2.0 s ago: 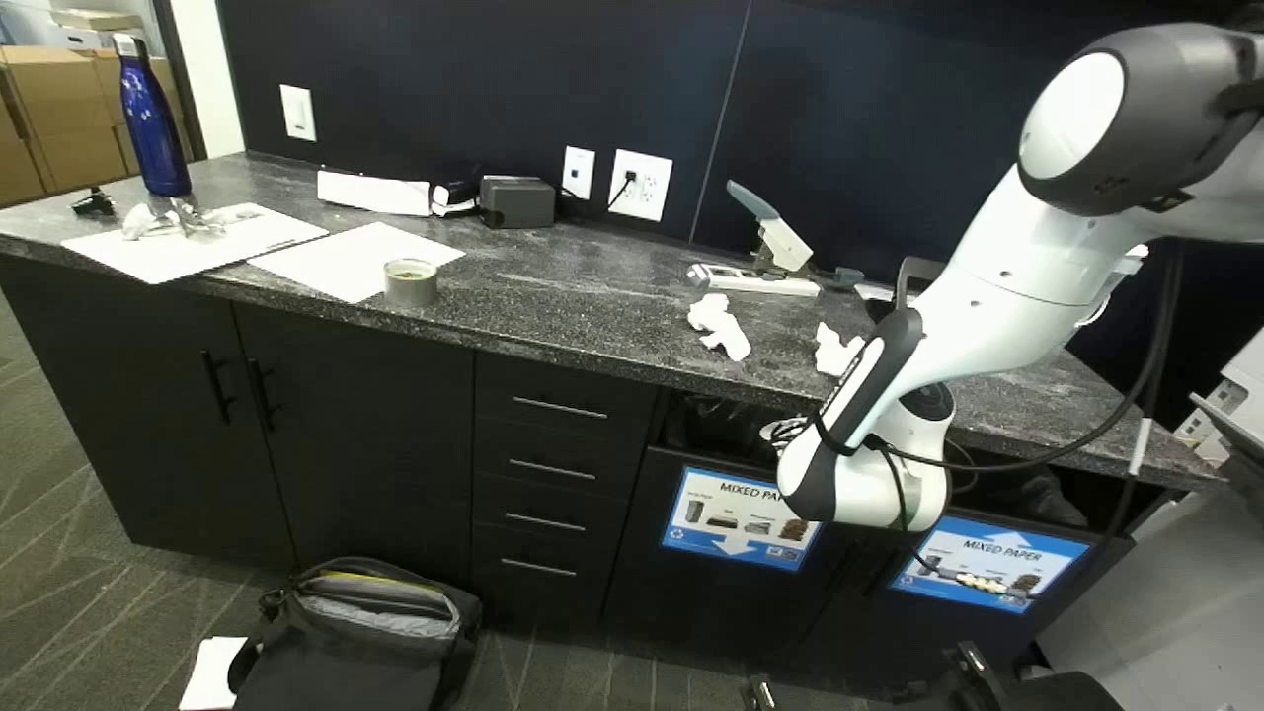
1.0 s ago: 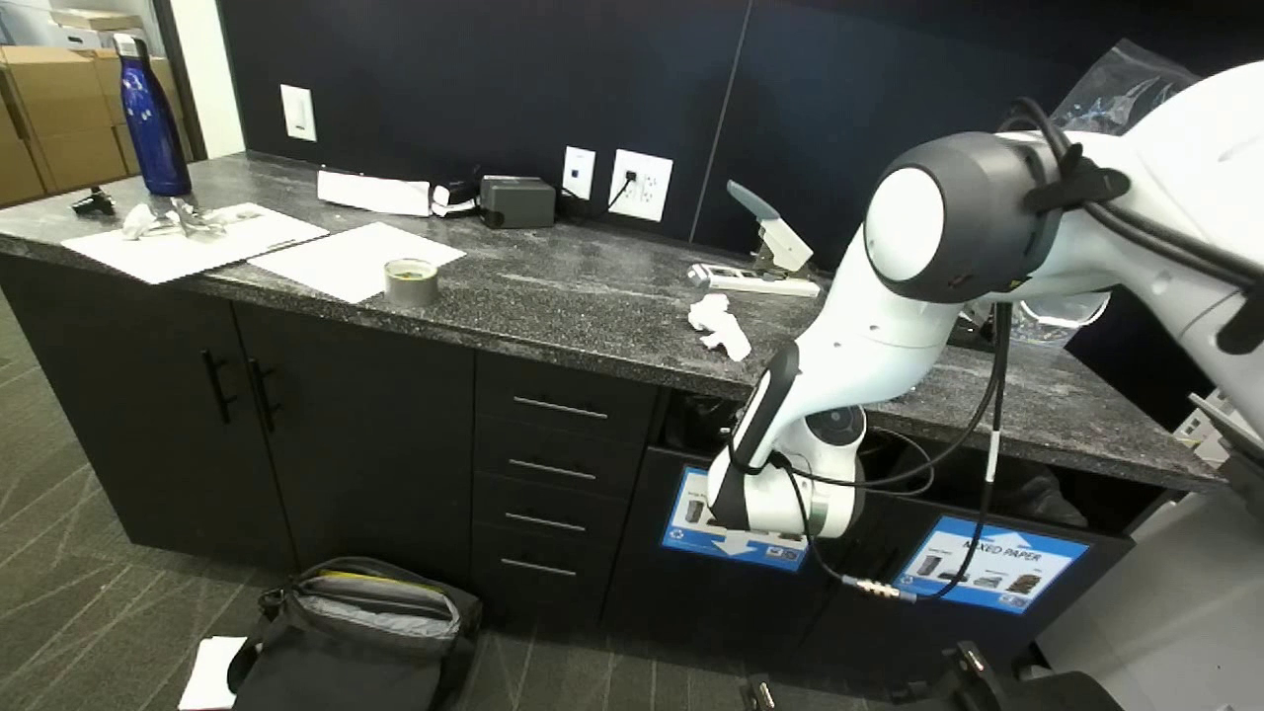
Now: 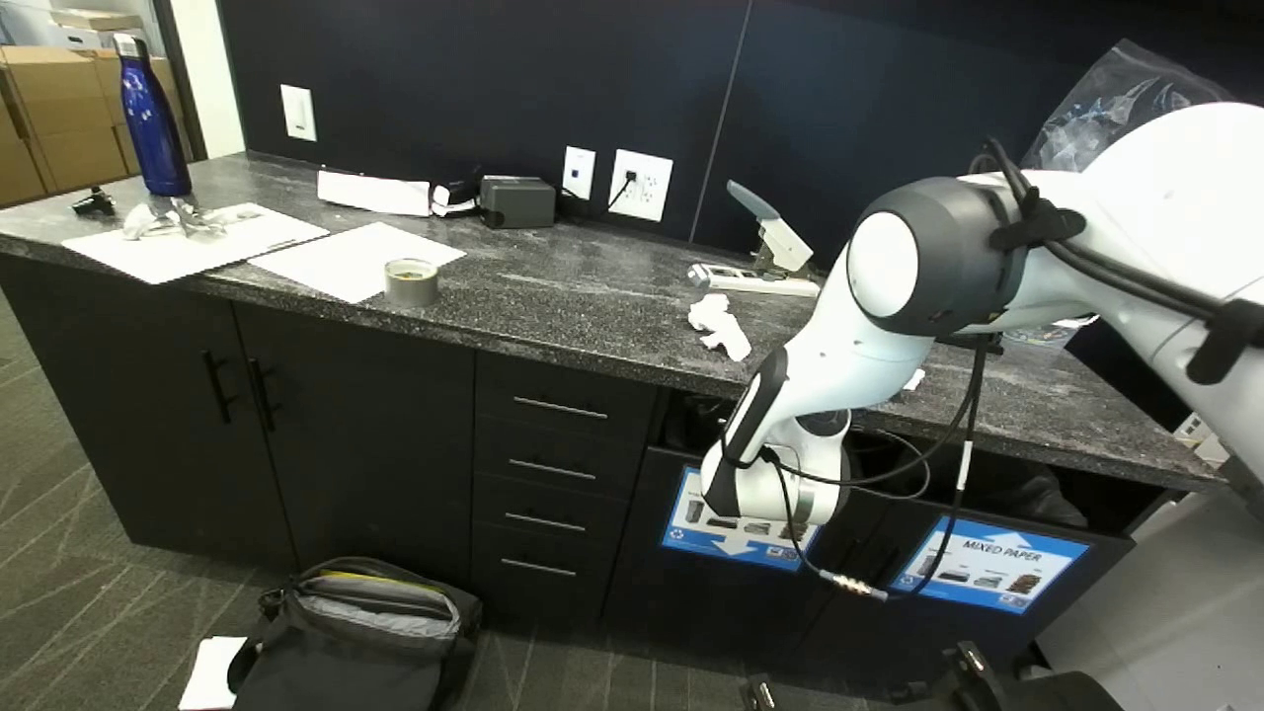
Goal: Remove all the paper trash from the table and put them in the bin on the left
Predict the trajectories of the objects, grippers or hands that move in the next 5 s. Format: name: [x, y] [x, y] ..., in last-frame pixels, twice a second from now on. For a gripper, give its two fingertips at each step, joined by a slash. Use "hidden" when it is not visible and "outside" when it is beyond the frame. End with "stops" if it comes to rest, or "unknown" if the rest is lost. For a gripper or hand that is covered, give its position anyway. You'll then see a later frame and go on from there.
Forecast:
gripper: [774, 442]/[734, 442] [788, 446]/[741, 445] [817, 447]/[765, 447] [882, 400]/[823, 405] [903, 324]/[843, 332] [933, 318]/[876, 328] [931, 338]/[886, 346] [926, 367]/[893, 381] [904, 360]/[875, 376] [888, 369]/[871, 379] [876, 374]/[873, 375]

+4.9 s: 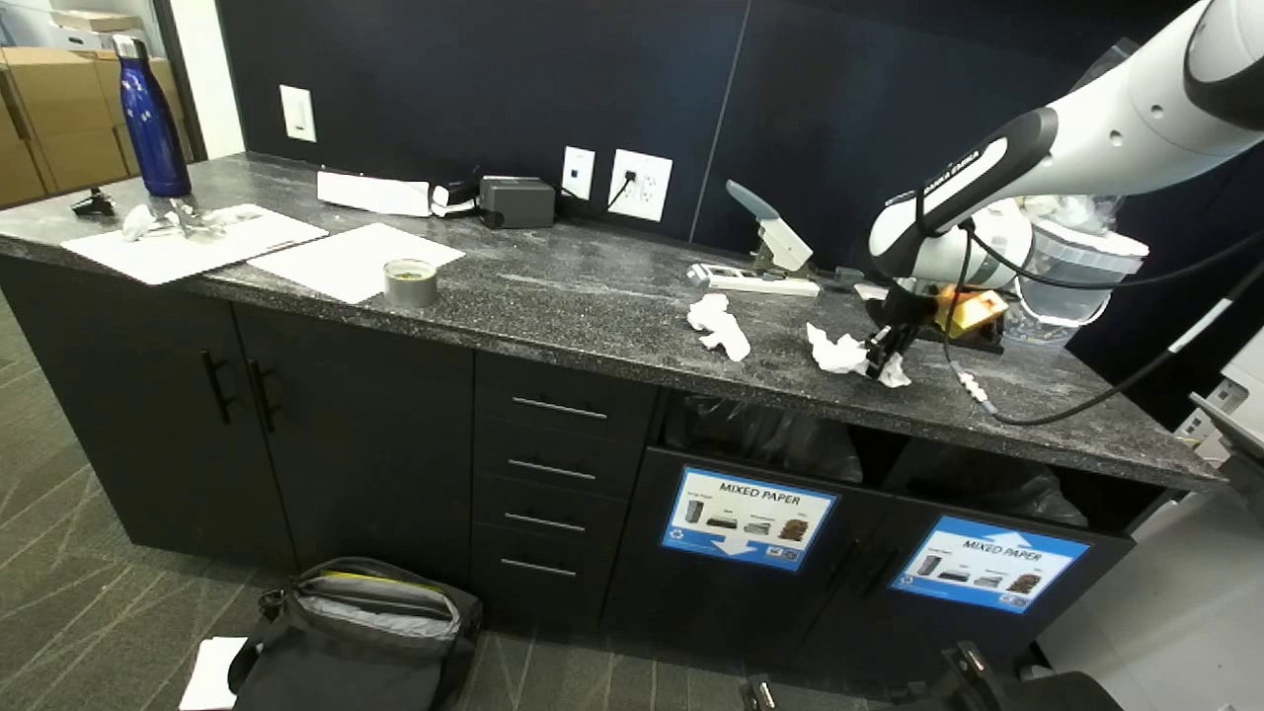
large crumpled white paper: [855, 355] [840, 357] [812, 383] [783, 411] [754, 438] [764, 438] [770, 438] [775, 437] [778, 434] [774, 428] [772, 425]
gripper: [878, 374]/[873, 376] [865, 380]/[859, 381] [839, 391]/[832, 391] [813, 444]/[806, 444] [772, 488]/[764, 488] [771, 495]/[763, 493] [773, 495]/[766, 493] [768, 484]/[761, 481] [782, 473]/[776, 470] [778, 454]/[772, 450] [773, 458]/[767, 455]

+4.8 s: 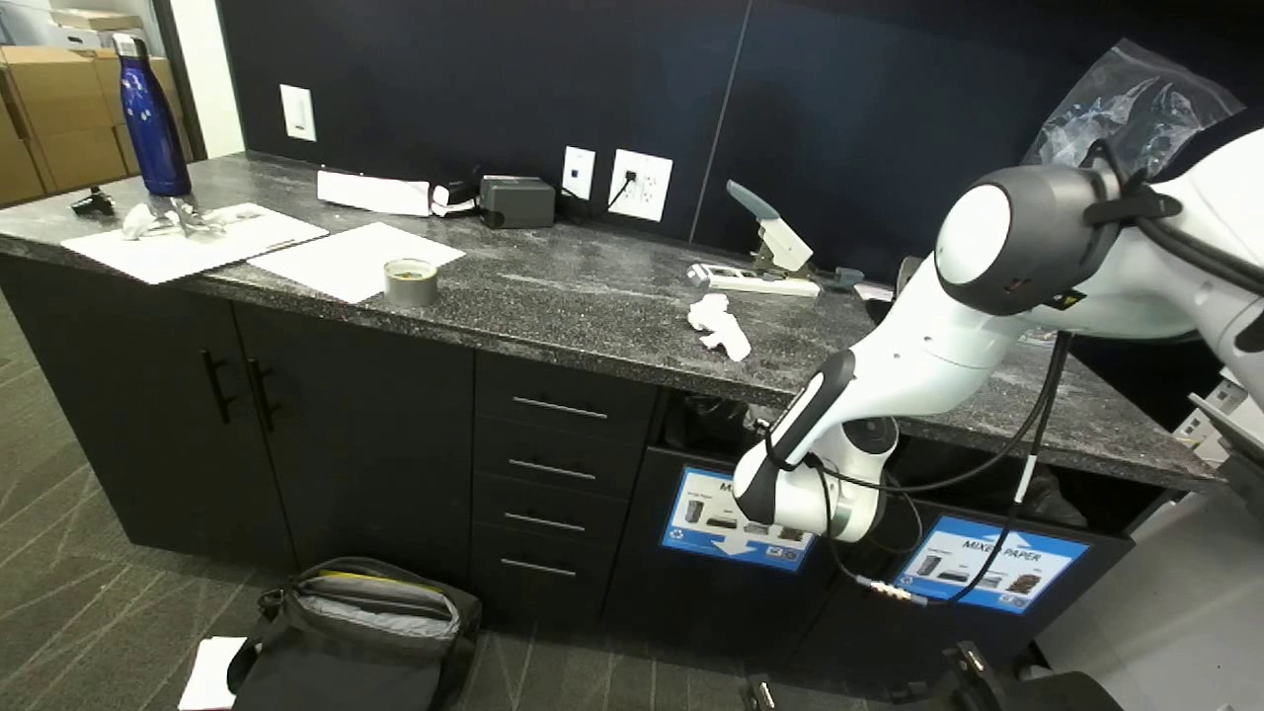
gripper: [773, 454]/[767, 451] [774, 460]/[769, 456] [784, 463]/[763, 451] [786, 459]/[743, 441] [776, 453]/[727, 442] [768, 467]/[713, 461] [784, 398]/[726, 403] [806, 311]/[755, 327] [793, 310]/[747, 316] [764, 331]/[720, 334] [758, 337]/[716, 342]

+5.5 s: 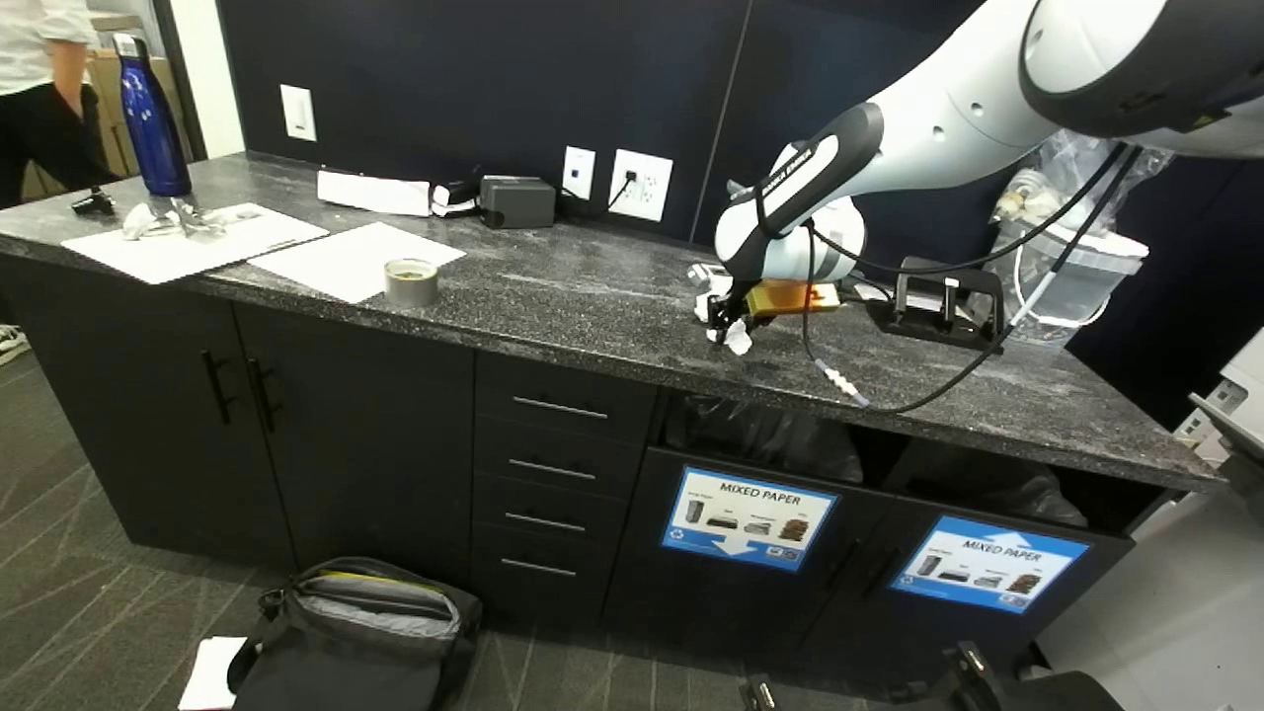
crumpled white paper: [723, 322] [738, 322] [746, 337] [770, 394] [796, 456] [807, 493] [794, 475] [786, 456] [780, 442] [776, 433] hidden
gripper: [742, 338]/[720, 341] [749, 342]/[745, 343] [756, 357]/[751, 357] [771, 400]/[765, 400] [811, 490]/[805, 491] [823, 534]/[817, 534] [815, 510]/[810, 511] [788, 475]/[782, 475] [777, 457]/[772, 457] [771, 466]/[767, 466] [767, 450]/[763, 450]

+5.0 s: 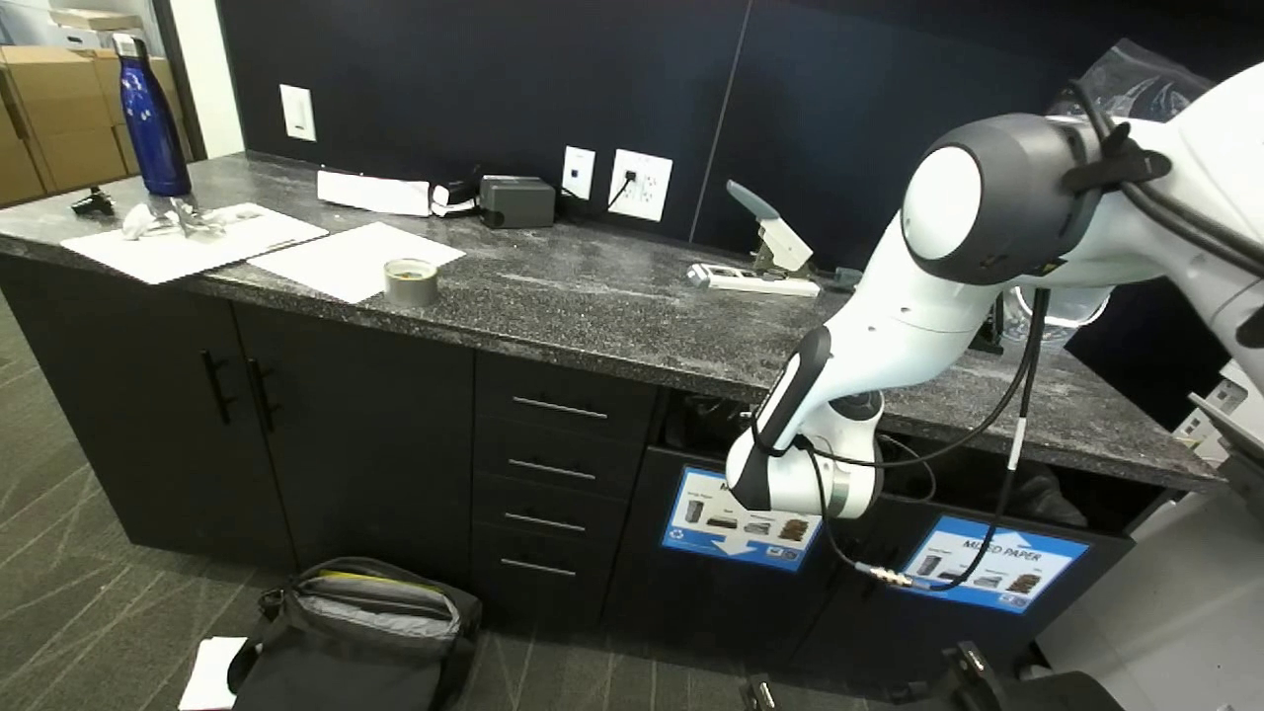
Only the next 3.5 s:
gripper: [767, 450]/[763, 450] [766, 449]/[757, 448] [781, 449]/[745, 445] [796, 454]/[747, 448] [809, 484]/[754, 480] [872, 439]/[816, 446] [920, 346]/[864, 360] [971, 258]/[914, 272]

